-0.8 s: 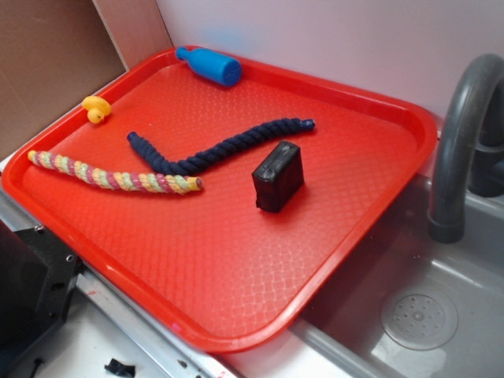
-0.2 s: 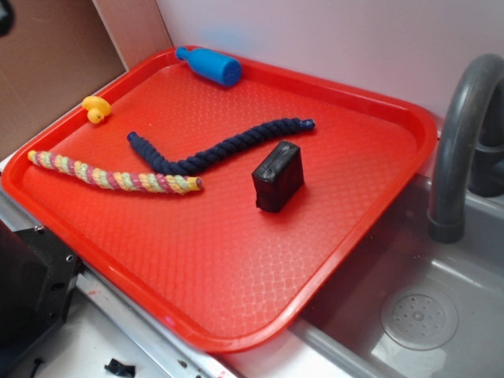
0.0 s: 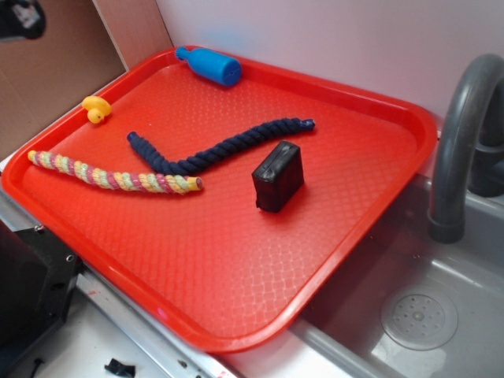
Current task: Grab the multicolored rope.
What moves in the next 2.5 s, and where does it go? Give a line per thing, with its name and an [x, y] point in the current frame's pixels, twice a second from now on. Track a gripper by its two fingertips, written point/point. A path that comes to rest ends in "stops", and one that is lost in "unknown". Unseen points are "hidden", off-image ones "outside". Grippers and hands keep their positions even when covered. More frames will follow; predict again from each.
robot's right gripper: outside/[18, 26] [2, 79]/[71, 60] [45, 147]/[103, 118] [63, 191]/[101, 157] [82, 191]/[119, 157] [101, 183]/[122, 165]

